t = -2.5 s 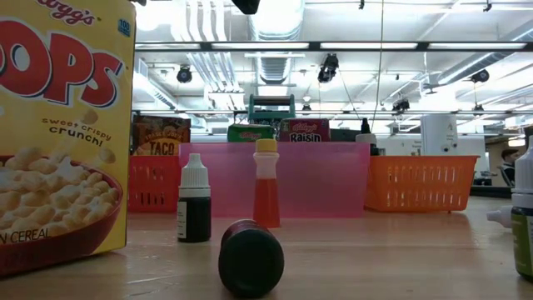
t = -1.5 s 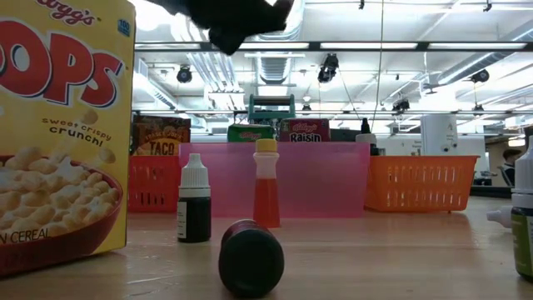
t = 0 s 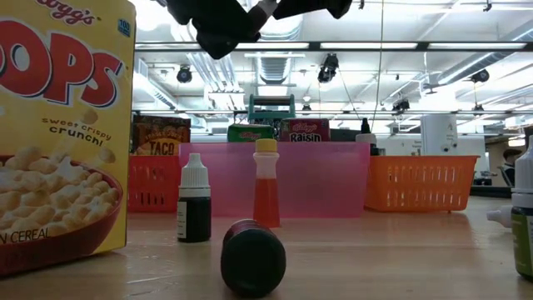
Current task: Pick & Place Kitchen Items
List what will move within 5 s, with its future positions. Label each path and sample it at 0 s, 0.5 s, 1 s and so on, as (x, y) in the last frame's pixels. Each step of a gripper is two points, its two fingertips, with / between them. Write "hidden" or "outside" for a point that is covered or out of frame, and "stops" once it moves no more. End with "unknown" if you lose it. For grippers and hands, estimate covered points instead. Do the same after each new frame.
dark purple dropper bottle: (261, 13) (264, 11) (265, 10) (276, 22) (337, 66) (397, 106) (402, 143) (394, 164) (394, 183) (394, 192) (394, 192)
robot's left gripper: (260, 18)/(255, 6) (263, 15)/(258, 3) (263, 14)/(258, 2) (266, 20)/(257, 0) (247, 13)/outside (239, 0)/outside stops
robot's right gripper: outside/(276, 15) (271, 3)/(273, 13) (271, 7)/(272, 11) (271, 11)/(272, 15) (361, 65)/(361, 67) (401, 100)/(402, 101) (402, 139)/(403, 140) (394, 154)/(395, 155) (389, 178)/(390, 178) (384, 178)/(386, 178) (388, 162)/(391, 164)

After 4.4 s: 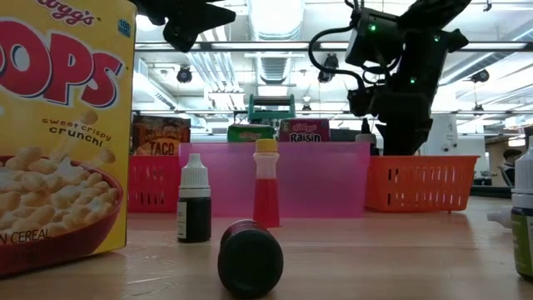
robot's left gripper: outside outside (237, 1)/outside (237, 1)/outside (237, 2)/outside (235, 7)/outside (235, 9)/outside (235, 10)/outside (234, 10)/outside (233, 13)/outside (233, 14)/outside
robot's right gripper: (385, 178)/(386, 178) (389, 172)/(391, 173) (374, 97)/(375, 103) (367, 32)/(366, 37) outside (442, 7)/(413, 36) outside/(490, 40) outside/(493, 45) (507, 15)/(456, 57) outside/(482, 66) outside/(503, 111)

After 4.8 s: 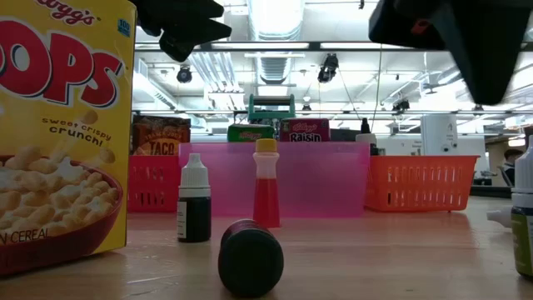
green-labelled dropper bottle: (527, 212) (527, 212) (528, 212) (530, 212) (527, 211) (490, 145) (433, 61) (420, 97) (406, 134) (400, 155) (399, 163)
robot's right gripper: outside/(498, 100) outside/(509, 140) outside/(513, 189) outside/(519, 198) outside/(520, 196) (520, 134)/(493, 140) (410, 28)/(406, 32) (401, 92)/(400, 94) (399, 133)/(398, 134) (397, 141)/(396, 142) (394, 147)/(394, 148)

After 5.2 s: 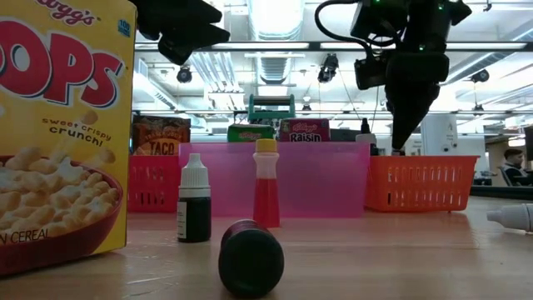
green-labelled dropper bottle: (398, 163) (404, 183) (404, 191) stops
robot's left gripper: (231, 19)/outside (231, 19)/outside (231, 19)/outside (231, 20)/outside (231, 20)/outside (231, 20)/outside (231, 20)/outside (231, 20)/outside (231, 20)/outside (213, 25)/(205, 5) outside
robot's right gripper: (395, 147)/(395, 148) (402, 171)/(403, 171) (396, 180)/(396, 180) (392, 180)/(393, 179) (383, 168)/(385, 168) (379, 129)/(380, 129) (380, 85)/(380, 86) (402, 69)/(401, 70) (416, 57)/(416, 57) (443, 45)/(443, 45) (445, 56)/(445, 56)

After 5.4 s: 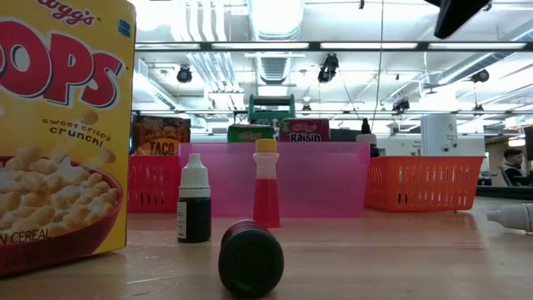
robot's right gripper: (440, 38)/(440, 38) (438, 3)/(438, 3) (433, 47)/(429, 56) (482, 123)/(474, 135) (476, 160)/(471, 166) (489, 164)/(485, 167) (495, 166)/(490, 169) (488, 173)/(484, 175) (507, 230)/(499, 225) (529, 232)/(518, 226) outside/(527, 229)

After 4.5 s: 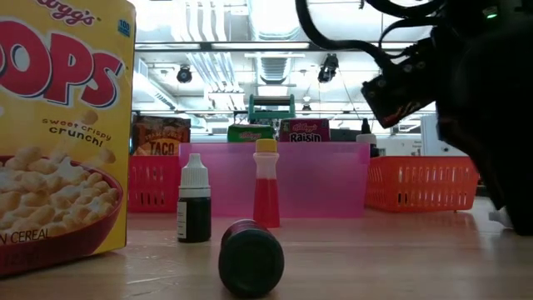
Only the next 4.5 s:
robot's left gripper: (127, 22)/outside (127, 22)/outside (127, 22)/outside (127, 22)/outside (127, 23)/outside (136, 18)/outside outside outside outside outside
robot's right gripper: (529, 232)/(518, 226) outside/(527, 229) outside/(526, 226) (462, 132)/(455, 136) outside outside outside outside outside outside

